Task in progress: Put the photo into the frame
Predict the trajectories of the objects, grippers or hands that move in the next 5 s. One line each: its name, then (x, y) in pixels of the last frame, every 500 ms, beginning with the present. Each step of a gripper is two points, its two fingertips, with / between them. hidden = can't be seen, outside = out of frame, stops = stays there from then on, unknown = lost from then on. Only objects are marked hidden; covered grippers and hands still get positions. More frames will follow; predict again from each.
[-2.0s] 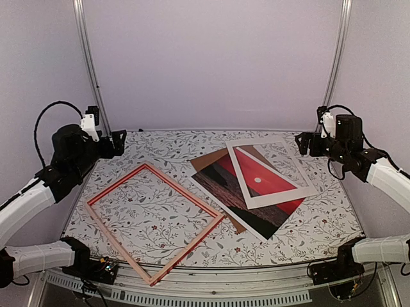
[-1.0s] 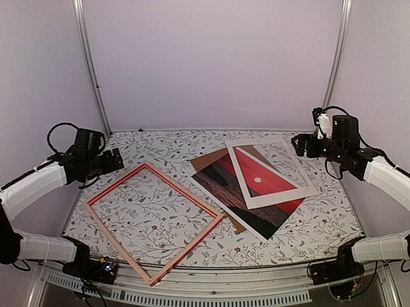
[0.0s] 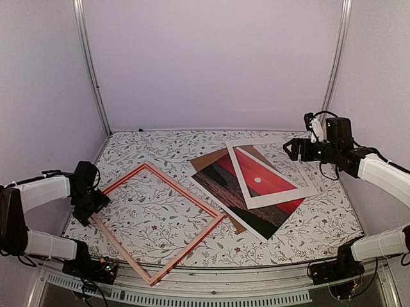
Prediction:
red wooden picture frame: (152, 214) (155, 205) (158, 196) (162, 189) (171, 190) (176, 191) stops
white mat border: (268, 169) (270, 169) (272, 169) (275, 170) (281, 171) (284, 171) (284, 171) (284, 171) (273, 169) stops
red sunset photo: (250, 189) (252, 188) (253, 188) (256, 187) (261, 185) stops
brown backing board: (242, 181) (244, 181) (245, 180) (248, 180) (253, 179) stops
clear plastic sheet: (268, 169) (270, 169) (272, 169) (275, 170) (281, 171) (284, 171) (284, 171) (284, 171) (275, 169) stops
robot's left gripper: (91, 223)/(105, 206) (101, 207)/(111, 198) (111, 182)/(121, 178) (123, 164)/(134, 163) (135, 164)/(145, 164) (127, 162)/(145, 162) (136, 145)/(158, 142) (183, 152)/(202, 150) (225, 169)/(240, 165) (233, 175)/(246, 171) (233, 178)/(246, 174)
robot's right gripper: (284, 147)/(303, 146) (284, 145)/(304, 145) (280, 148)/(301, 150) (275, 157)/(295, 159) (269, 165)/(288, 166) (294, 160)/(314, 164) (313, 166)/(330, 174) (308, 166)/(323, 174) (294, 169)/(308, 175) stops

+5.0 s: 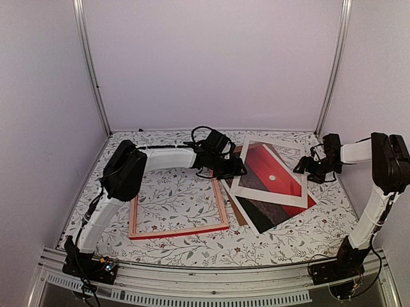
clear plastic sheet: (274, 168) (274, 168) (274, 168) (274, 166) (274, 166) (274, 166) (271, 152) (249, 134) (225, 151) (219, 178) (221, 182)
robot's left gripper: (233, 178)/(246, 174) (233, 178)/(246, 174) (233, 178)/(246, 174) (232, 178)/(245, 175) (232, 179)/(245, 175) (229, 178)/(243, 175) (208, 146)/(224, 143) (139, 160)/(157, 154) (115, 174)/(134, 166) (118, 184)/(135, 176) (127, 187)/(141, 179)
robot's right gripper: (294, 170)/(307, 178) (294, 170)/(308, 178) (294, 169)/(307, 176) (293, 162)/(303, 169) (293, 161)/(301, 168) (296, 165)/(296, 166) (296, 140)/(296, 140) (263, 108)/(263, 108) (238, 130)/(238, 130) (246, 178)/(246, 178) (251, 182)/(251, 182)

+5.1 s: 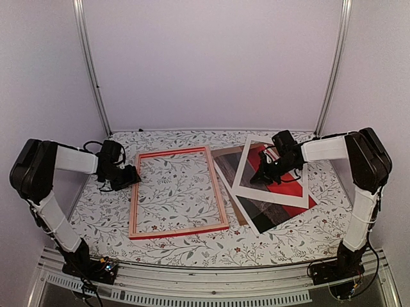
red wooden picture frame: (176, 191) (180, 191) (185, 193) (187, 198) (191, 201) stops
white mat border: (273, 169) (276, 170) (278, 170) (283, 170) (287, 171) stops
red sunset photo: (263, 185) (265, 184) (267, 184) (271, 184) (275, 185) stops
brown backing board: (256, 178) (258, 178) (261, 178) (265, 178) (269, 178) stops
clear plastic sheet: (222, 182) (224, 183) (227, 182) (229, 181) (231, 186) (230, 193) (227, 194) (224, 194) stops
robot's left gripper: (129, 187)/(141, 180) (137, 187)/(144, 184) (142, 189)/(147, 188) (145, 191)/(149, 191) (146, 195)/(152, 194) (146, 191)/(154, 190) (146, 191)/(154, 190) (147, 191)/(156, 190) (146, 191)/(161, 189) (152, 181)/(170, 177) (174, 173)/(190, 169)
robot's right gripper: (252, 182)/(252, 182) (253, 177)/(253, 177) (257, 175)/(257, 175) (257, 170)/(257, 170) (262, 180)/(263, 180) (261, 188)/(264, 189) (257, 192)/(259, 193) (254, 194)/(255, 194) (250, 187)/(251, 187) stops

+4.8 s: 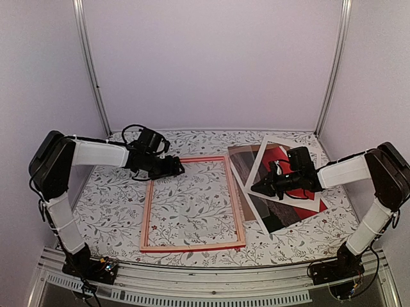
clear plastic sheet: (222, 194) (222, 194) (222, 194) (221, 194) (221, 194) (221, 194) (219, 189) (217, 183) (210, 178) (195, 173) (189, 177)
robot's left gripper: (168, 176)/(184, 172) (178, 176)/(193, 172) (181, 175)/(195, 171) (180, 175)/(194, 172) (179, 174)/(193, 172) (179, 174)/(192, 172) (175, 172)/(190, 170) (154, 161)/(171, 157) (134, 188)/(152, 180) (128, 191)/(145, 180) (117, 187)/(132, 173)
robot's right gripper: (252, 189)/(252, 189) (252, 189)/(252, 189) (250, 189)/(251, 190) (247, 187)/(250, 190) (246, 186)/(249, 189) (247, 187)/(248, 188) (247, 186)/(248, 186) (245, 171)/(245, 171) (234, 163)/(234, 164) (218, 154)/(218, 154) (200, 153)/(200, 153)

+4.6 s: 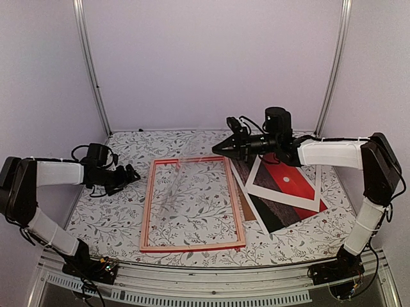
clear plastic sheet: (192, 172) (188, 178) (185, 182) (176, 175) (161, 166) (169, 187) (179, 197) (184, 197) (187, 198) stops
robot's left gripper: (124, 189)/(140, 177) (117, 187)/(132, 174) (117, 187)/(132, 174) (117, 187)/(133, 173) (114, 186)/(129, 171) (104, 182)/(118, 166) (109, 184)/(123, 169) (113, 186)/(128, 172) (115, 187)/(131, 174) stops
robot's right gripper: (213, 151)/(213, 152) (200, 155)/(200, 156) (204, 173)/(204, 173) (196, 159)/(196, 159) (178, 148)/(178, 148) (187, 172)/(187, 172) (204, 192)/(204, 192) (210, 195)/(210, 195) (214, 193)/(214, 193) (215, 196)/(215, 196) (216, 197)/(216, 197)

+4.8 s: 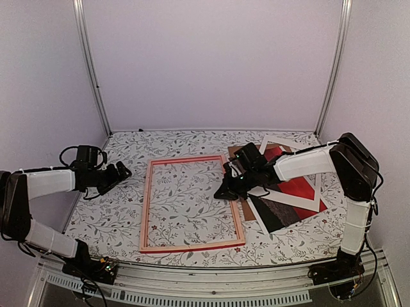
clear plastic sheet: (189, 200) (188, 199) (187, 198) (186, 198) (184, 196) (181, 192) (178, 185) (171, 178) (142, 164) (156, 188) (176, 199)
robot's left gripper: (116, 187)/(132, 173) (116, 187)/(132, 174) (118, 189)/(135, 177) (121, 189)/(139, 179) (121, 188)/(139, 178) (119, 189)/(138, 179) (119, 188)/(138, 177) (118, 188)/(137, 177) (97, 174)/(114, 159) (91, 173)/(107, 157) (95, 176)/(110, 160)
robot's right gripper: (216, 196)/(216, 197) (216, 198)/(216, 198) (213, 196)/(213, 196) (212, 195)/(212, 195) (209, 192)/(209, 192) (205, 186)/(206, 186) (199, 173)/(199, 173) (188, 163)/(188, 163) (166, 149)/(166, 150) (185, 186)/(185, 186) (201, 194)/(201, 194)

